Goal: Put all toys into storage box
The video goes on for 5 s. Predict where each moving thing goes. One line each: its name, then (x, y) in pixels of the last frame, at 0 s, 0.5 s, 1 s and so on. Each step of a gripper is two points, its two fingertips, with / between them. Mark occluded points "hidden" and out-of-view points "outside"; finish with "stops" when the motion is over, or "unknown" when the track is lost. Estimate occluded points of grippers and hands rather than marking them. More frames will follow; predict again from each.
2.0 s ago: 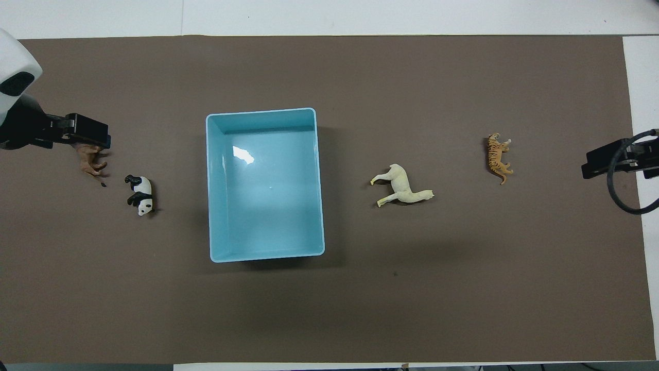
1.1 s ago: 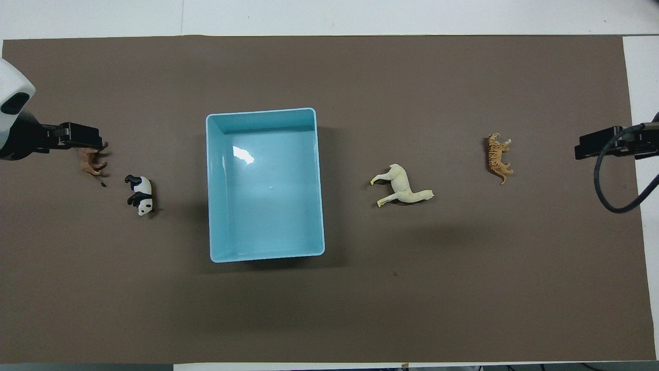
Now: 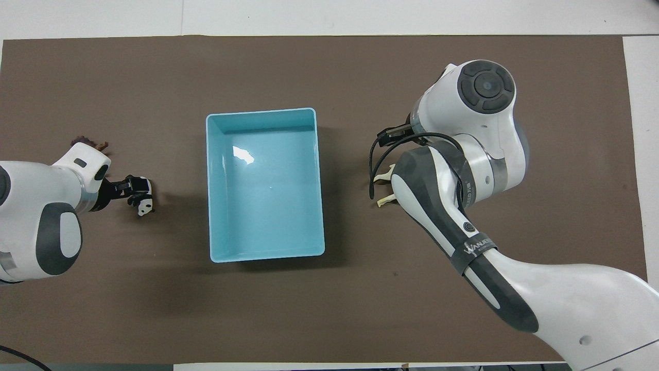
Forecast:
black and white toy panda: (141, 195) (141, 195) (140, 194) (125, 177) (177, 155) (234, 175) (255, 172) stops
cream toy llama: (401, 188) (401, 188) (401, 188) (401, 188) (401, 188) (401, 188) (399, 176) (346, 164) (275, 193) (254, 218) (254, 218)
brown toy lion: (90, 157) (90, 157) (90, 157) (90, 157) hidden (90, 157) (90, 157) (90, 157) (90, 157) (90, 157) (99, 148)
robot's left gripper: (143, 187)/(106, 196) (148, 190)/(113, 197) (150, 192)/(130, 195) (141, 179)/(124, 181) (176, 143)/(157, 150) (244, 165)/(217, 174) (187, 148)/(147, 168) (65, 123)/(24, 139) (87, 127)/(50, 137) (104, 138)/(69, 147) (103, 144)/(77, 151)
robot's right gripper: (427, 132)/(389, 141) (419, 154)/(383, 162) (419, 170)/(384, 179) (419, 176)/(385, 185) (416, 180)/(382, 189) (412, 181)/(381, 188) (405, 174)/(389, 176) (366, 153)/(348, 149) (274, 179)/(250, 171) (385, 131)/(345, 117) (469, 127)/(431, 114)

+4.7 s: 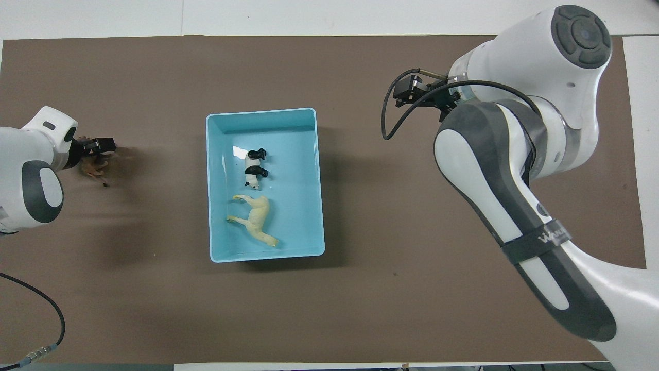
brown toy lion: (91, 158) (106, 140) (124, 124) (247, 163) (287, 189) (297, 195) stops
orange toy tiger: hidden hidden (498, 158) (498, 158) (498, 158) (498, 158) (497, 153) (462, 142) (335, 161) (287, 164) (274, 159)
robot's left gripper: (109, 145)/(74, 154) (98, 141)/(72, 148) (141, 109)/(113, 124) (257, 139)/(233, 155) (262, 143)/(227, 168) (129, 129)/(80, 150) (70, 168)/(10, 171) (82, 174)/(25, 176) (80, 166)/(23, 168) stops
robot's right gripper: (439, 117)/(400, 103) (499, 136)/(462, 126) (510, 143)/(474, 135) (515, 149)/(479, 143) (509, 157)/(475, 151) (506, 159)/(475, 153) (495, 158)/(483, 155) (476, 136)/(463, 133) (336, 167)/(323, 162) (312, 184)/(282, 169) (444, 142)/(399, 132)

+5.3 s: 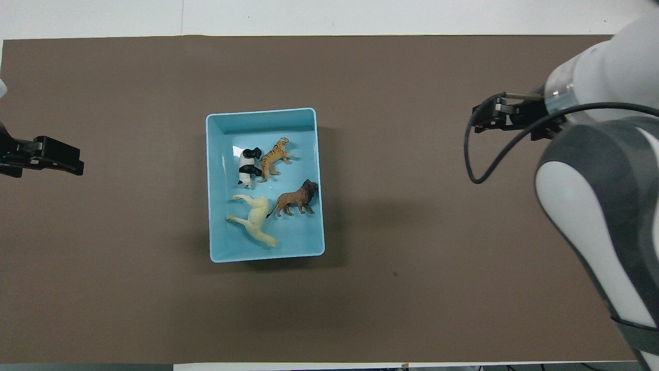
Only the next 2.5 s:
robot's right gripper: (532, 134)/(480, 127) (610, 139)/(556, 139) (643, 147)/(587, 147) (639, 150)/(584, 151) (639, 151)/(584, 152) (647, 152)/(592, 152)

